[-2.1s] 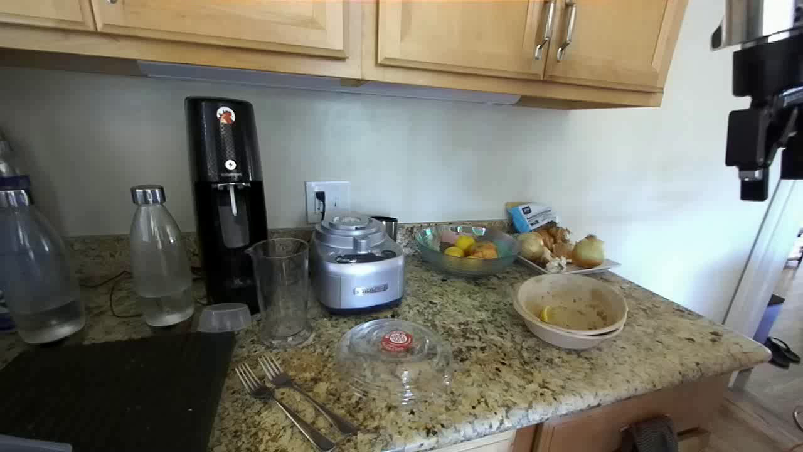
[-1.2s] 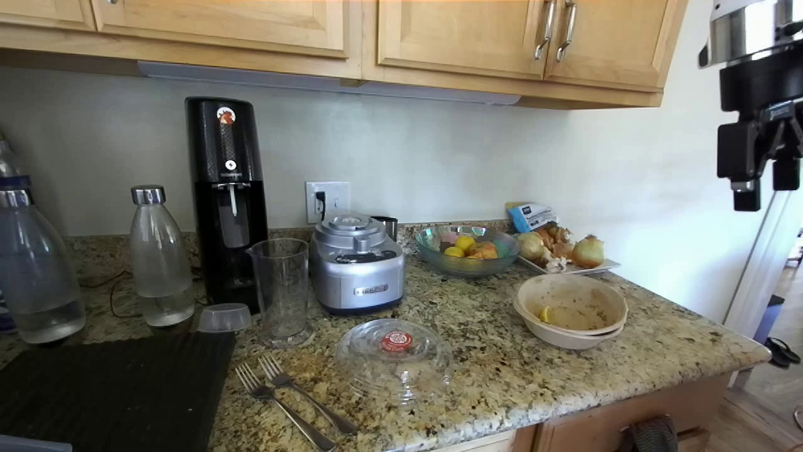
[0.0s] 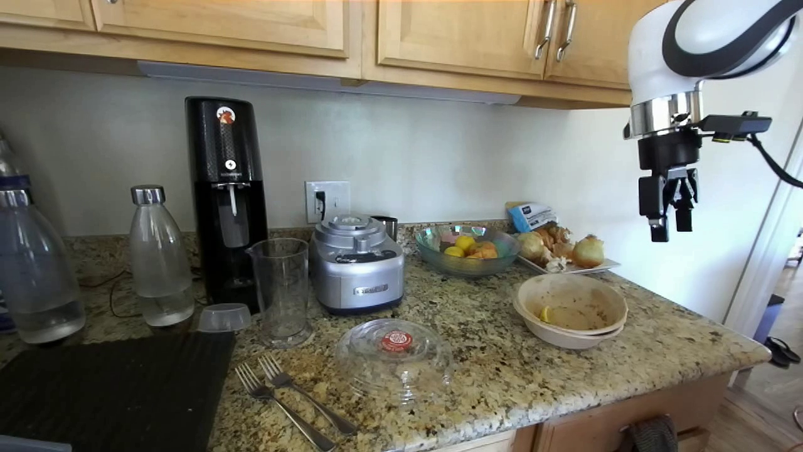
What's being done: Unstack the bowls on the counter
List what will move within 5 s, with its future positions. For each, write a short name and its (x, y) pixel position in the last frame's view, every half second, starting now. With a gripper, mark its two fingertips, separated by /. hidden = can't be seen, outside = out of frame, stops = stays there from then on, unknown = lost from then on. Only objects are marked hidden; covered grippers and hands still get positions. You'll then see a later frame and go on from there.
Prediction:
gripper: (682, 231)/(660, 241) (680, 229)/(657, 238) (654, 228)/(629, 236) (626, 242)/(603, 247) (618, 260)/(594, 263) (617, 262)/(593, 266) (614, 277)/(591, 281) (604, 287)/(589, 290) (597, 288)/(592, 289) (592, 287)/(591, 287) (589, 281)/(588, 282)

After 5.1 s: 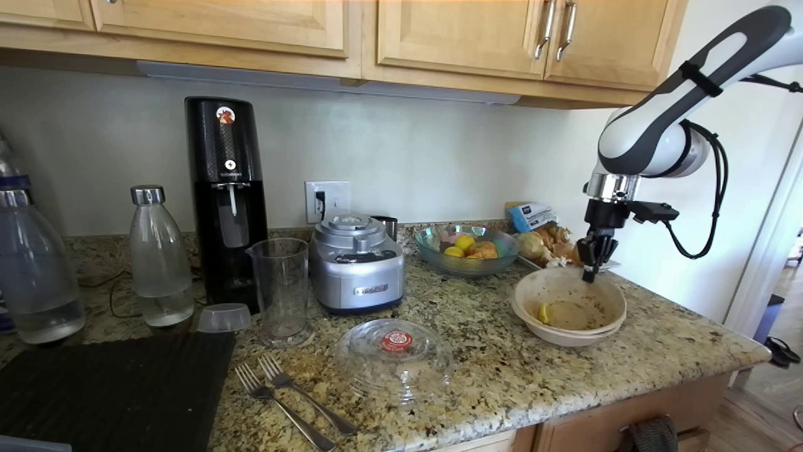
beige paper bowl with lemon wedge: (571, 301) (568, 299) (568, 295) (567, 289) (569, 279) (576, 263) (586, 252) (593, 250) (593, 250) (600, 245) (618, 243)
gripper: (588, 281)/(587, 281) (587, 277)/(586, 277) (585, 271)/(584, 271) (584, 266)/(583, 266) (581, 254)/(580, 254) (588, 238)/(587, 238) (606, 228)/(605, 228) (614, 226)/(613, 226) (614, 226)/(613, 226) (621, 223)/(620, 223) (644, 220)/(643, 220)

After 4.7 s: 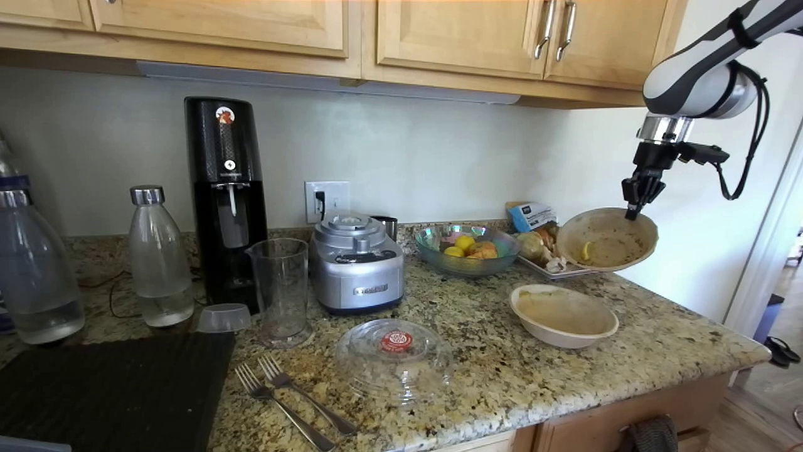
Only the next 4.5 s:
beige paper bowl with lemon wedge: (607, 240) (627, 248) (639, 275) (638, 280) (637, 286) (636, 290) (643, 289) (644, 293) (634, 295) (631, 295)
gripper: (631, 219)/(630, 219) (654, 227)/(653, 227) (664, 253)/(663, 253) (667, 270)/(666, 270) (665, 278)/(665, 278) (664, 280)/(659, 280) (666, 277)/(651, 277) (669, 278)/(650, 280) (642, 279)/(628, 285) (629, 270)/(614, 281)

